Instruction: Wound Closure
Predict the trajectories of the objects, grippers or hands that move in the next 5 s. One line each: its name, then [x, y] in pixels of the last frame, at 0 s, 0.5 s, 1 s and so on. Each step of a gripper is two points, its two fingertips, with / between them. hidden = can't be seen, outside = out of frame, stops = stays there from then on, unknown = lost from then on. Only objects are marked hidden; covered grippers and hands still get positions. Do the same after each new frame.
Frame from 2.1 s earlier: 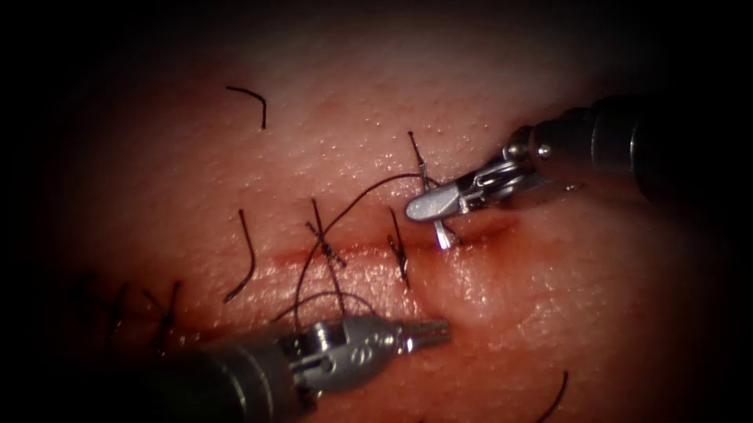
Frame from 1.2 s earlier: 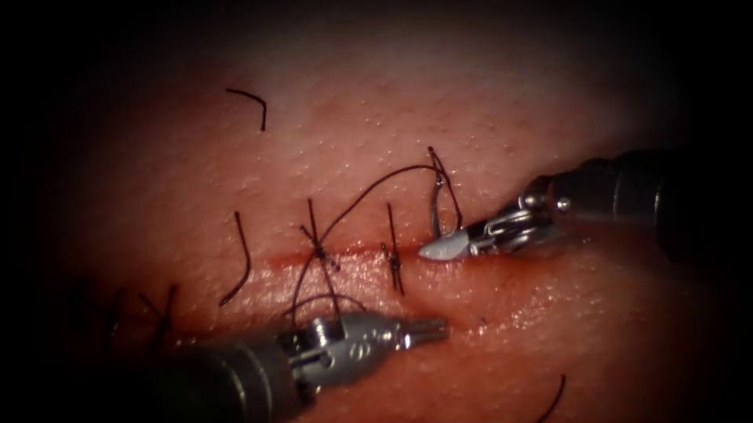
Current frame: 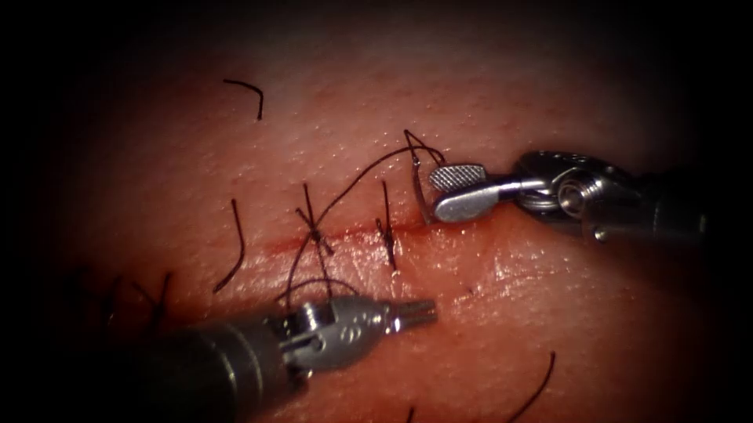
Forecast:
curved suture needle: [434, 224] [433, 224] [438, 218] [445, 217] [453, 234] [453, 239] [447, 232] [446, 223] stops
left gripper: [434, 304]/[437, 317] [432, 304]/[435, 318] [435, 305]/[437, 318] [439, 309]/[441, 323] [439, 316]/[441, 331] [435, 315]/[438, 330] [431, 308]/[434, 321] [425, 305]/[429, 324] stops
right gripper: [431, 179]/[435, 213] [402, 172]/[407, 207] [394, 175]/[395, 193] [400, 185]/[398, 192] [414, 208]/[412, 214] [424, 219]/[426, 237] [427, 217]/[436, 255] [437, 180]/[451, 226] [414, 159]/[429, 201] [391, 171]/[404, 206] [396, 184]/[413, 211]

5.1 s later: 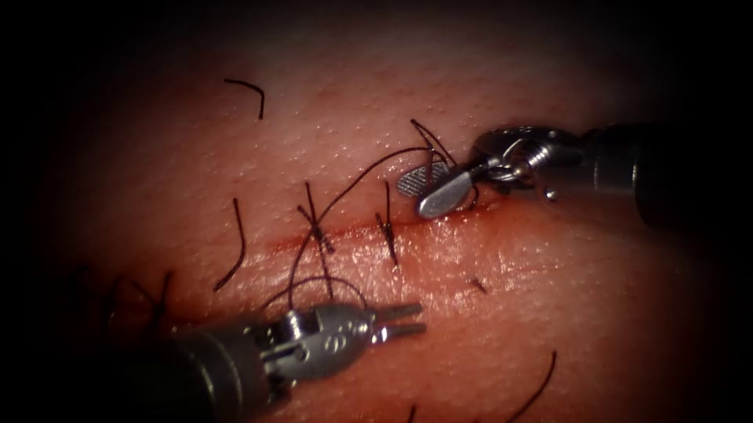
curved suture needle: [448, 219] [447, 214] [453, 231] [463, 242] [464, 225] [456, 218] [451, 222] [465, 262] [485, 311] [431, 317] [362, 219]
black suture thread: [360, 208] [361, 208] [364, 216] [371, 218] [378, 209] [382, 207] [381, 210] [372, 219] [362, 229] [355, 238] [347, 229]
left gripper: [420, 309]/[425, 328] [424, 309]/[428, 327] [429, 317]/[433, 335] [438, 314]/[443, 342] [462, 286]/[469, 333] [494, 258]/[502, 308] [496, 266]/[501, 291] [505, 285]/[508, 301] [518, 305]/[518, 316] [461, 325]/[459, 347] [400, 282]/[403, 316]
right gripper: [398, 186]/[416, 211] [403, 191]/[408, 202] [418, 217]/[416, 222] [430, 227]/[433, 244] [456, 191]/[467, 226] [515, 183]/[525, 217] [542, 218]/[549, 245] [520, 250]/[527, 294] [486, 282]/[495, 348] [469, 271]/[460, 333] [476, 258]/[454, 322]

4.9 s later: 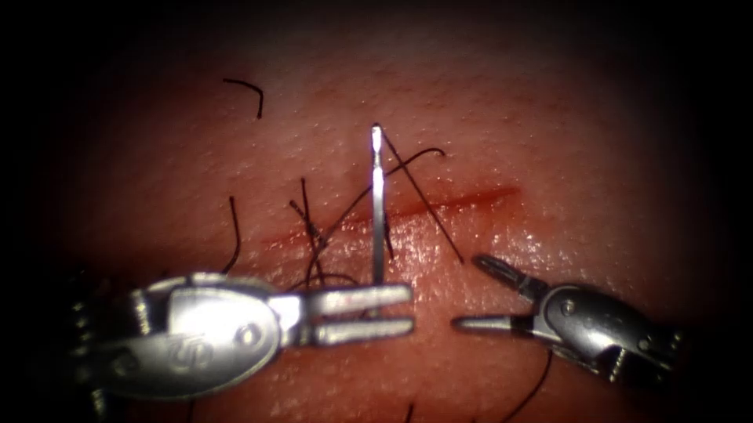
curved suture needle: [378, 229] [301, 176] [313, 229] [314, 267] [265, 301] [176, 289] [124, 243] [135, 240] [112, 225] [55, 198] [41, 178]
black suture thread: [351, 235] [331, 207] [346, 216] [351, 233] [354, 265] [337, 281] [312, 255] [324, 264] [331, 286] [319, 286] [316, 279]
left gripper: [412, 291]/[413, 325] [353, 244]/[362, 278] [358, 302]/[367, 333] [354, 350]/[361, 380] [303, 388]/[308, 417] [216, 368]/[224, 397] [164, 312]/[175, 344] [178, 310]/[190, 341] [153, 292]/[164, 321] [94, 259]/[106, 288] [80, 239]/[92, 267]
right gripper: [474, 258]/[453, 323] [484, 256]/[459, 318] [480, 243]/[454, 307] [468, 275]/[458, 294] [475, 334]/[469, 358] [472, 330]/[464, 387] [458, 247]/[456, 304] [468, 268]/[467, 276] outside [485, 370]/[483, 400] [478, 324]/[477, 344]

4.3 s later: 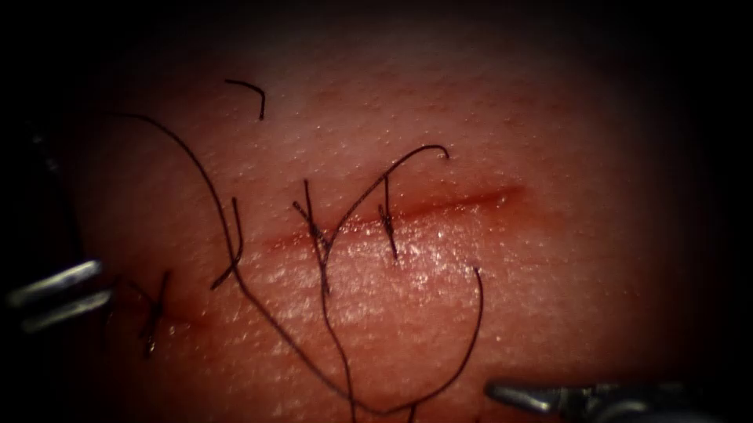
curved suture needle: [61, 206] [47, 186] [32, 166] [36, 164] [54, 174] [44, 161] [40, 158] [43, 160] [57, 161] stops
black suture thread: [320, 289] [317, 282] [314, 275] [310, 265] [305, 253] [303, 253] [302, 253] [302, 253] [308, 262] [308, 269] [308, 276]
left gripper: [100, 267]/[112, 296] [86, 247]/[98, 275] [72, 227]/[83, 254] [81, 221]/[93, 248] [106, 224]/[118, 251] [97, 209]/[108, 235] [93, 206]/[105, 231] [97, 208]/[108, 234] [110, 208]/[120, 233] stops
right gripper: [487, 389]/[485, 421] [481, 342]/[479, 367] [474, 296]/[474, 310] outside outside [491, 283]/[504, 352] [468, 263]/[483, 326] [458, 294]/[460, 303] [475, 364]/[476, 375] outside outside

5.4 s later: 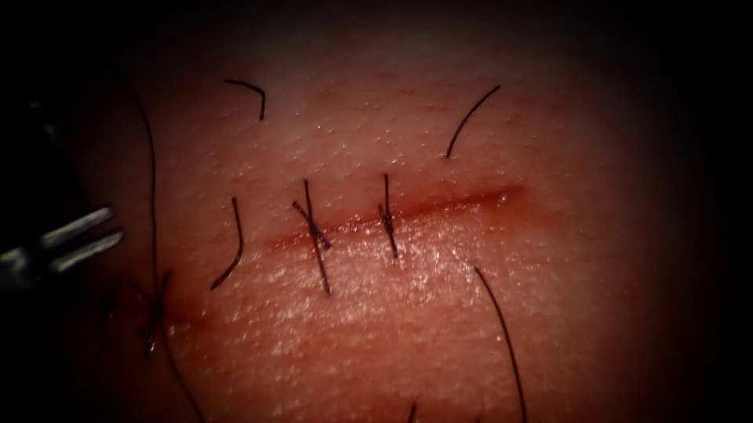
curved suture needle: [61, 165] [59, 162] [65, 161] [66, 165] [66, 165] [72, 165] [78, 165] [101, 166] [169, 125] [263, 87] [389, 101]
black suture thread: [319, 280] [324, 280] [324, 280] [324, 280] [324, 280] [325, 279] [326, 278] [329, 272] [340, 261] [352, 249] [356, 236]
left gripper: [111, 211]/[122, 236] [109, 209]/[120, 234] [116, 209]/[128, 234] [119, 211]/[129, 235] [116, 213]/[127, 236] [123, 213]/[134, 237] [130, 214]/[141, 237] [151, 217]/[161, 240] [224, 169]/[234, 192] [293, 102]/[311, 136] [279, 28]/[347, 129]
right gripper: outside [620, 281]/[618, 354] [608, 126]/[579, 167] [525, 102]/[522, 107] [471, 114]/[468, 119] [466, 112]/[463, 118] [461, 111]/[459, 117] [467, 86]/[462, 92] [480, 56]/[458, 89] [522, 41]/[483, 104] [641, 99]/[611, 176]

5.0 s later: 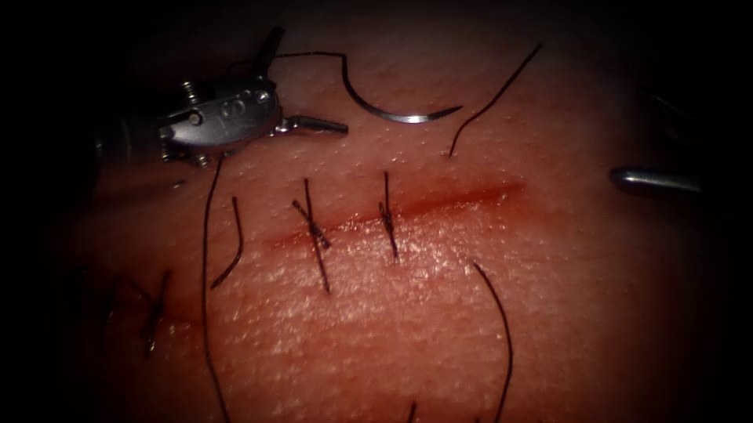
black suture thread: [356, 236] [356, 236] [356, 236] [356, 236] [356, 236] [355, 233] [354, 230] [352, 228] [355, 226] [357, 222] [357, 218]
left gripper: [279, 28]/[347, 129] [312, 157]/[334, 247] [422, 284]/[419, 365] [513, 322]/[501, 391] [549, 381]/[524, 421] [540, 362]/[523, 393] [530, 343]/[523, 363] [527, 338]/[523, 353] [518, 316]/[495, 391] [502, 314]/[467, 416] [485, 338]/[454, 419]
right gripper: [641, 99]/[611, 176] [647, 114]/[621, 204] [632, 137]/[611, 227] [625, 143]/[605, 234] [604, 152]/[586, 242] [567, 196]/[560, 282] [531, 241]/[534, 322] [502, 272]/[504, 311] [516, 244]/[516, 256] [529, 201]/[528, 212] [523, 169]/[522, 181]

